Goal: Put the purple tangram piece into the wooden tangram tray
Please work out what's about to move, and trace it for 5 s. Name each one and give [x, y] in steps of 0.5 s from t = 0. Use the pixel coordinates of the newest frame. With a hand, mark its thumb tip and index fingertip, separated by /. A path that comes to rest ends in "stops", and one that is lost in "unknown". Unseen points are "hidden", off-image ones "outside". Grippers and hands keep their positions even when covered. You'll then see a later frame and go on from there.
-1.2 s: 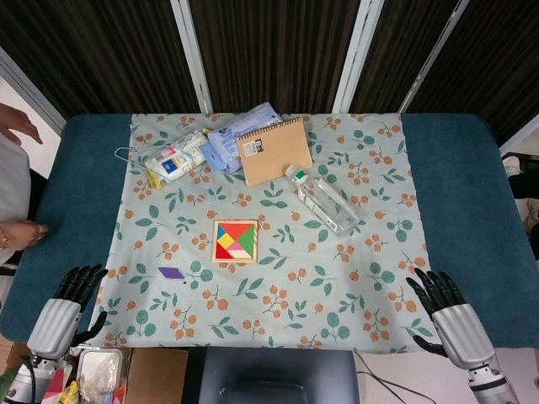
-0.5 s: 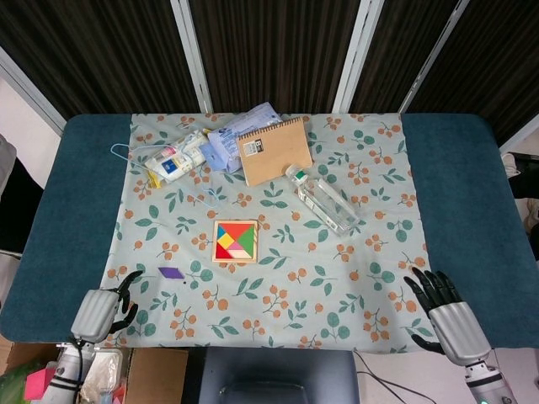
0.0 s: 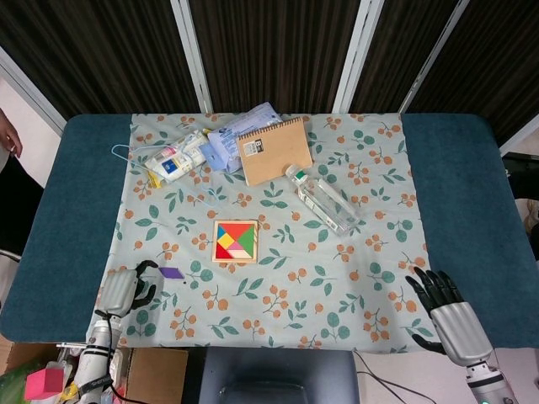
purple parallelogram tangram piece: [171, 273] [171, 273] [174, 272] [190, 262] [228, 246] [238, 248] [241, 251] stops
left robot hand: [154, 285]/[157, 266] [165, 282]/[167, 266] [172, 279]/[173, 267] [190, 269]/[188, 256] [226, 253]/[226, 240] [237, 255]/[236, 242] [241, 258]/[241, 246] [239, 259]/[240, 244] [248, 263]/[249, 246] [259, 268]/[261, 249] [251, 268]/[252, 252]
right robot hand: [413, 335]/[406, 276] [414, 335]/[407, 276] [415, 336]/[410, 276] [415, 335]/[408, 276] [417, 332]/[412, 272] [417, 328]/[411, 268] [418, 329]/[412, 268] stops
person's left hand: [12, 151]/[19, 157] [5, 137]/[14, 138] [15, 145]/[25, 147] stops

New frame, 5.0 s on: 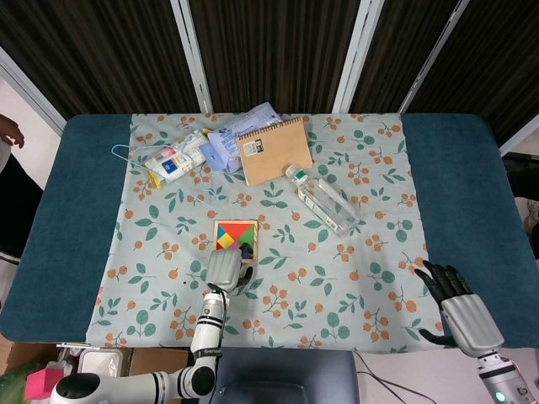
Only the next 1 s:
left robot hand: [251, 268]/[252, 252] [249, 266]/[252, 250] [196, 288]/[201, 256]

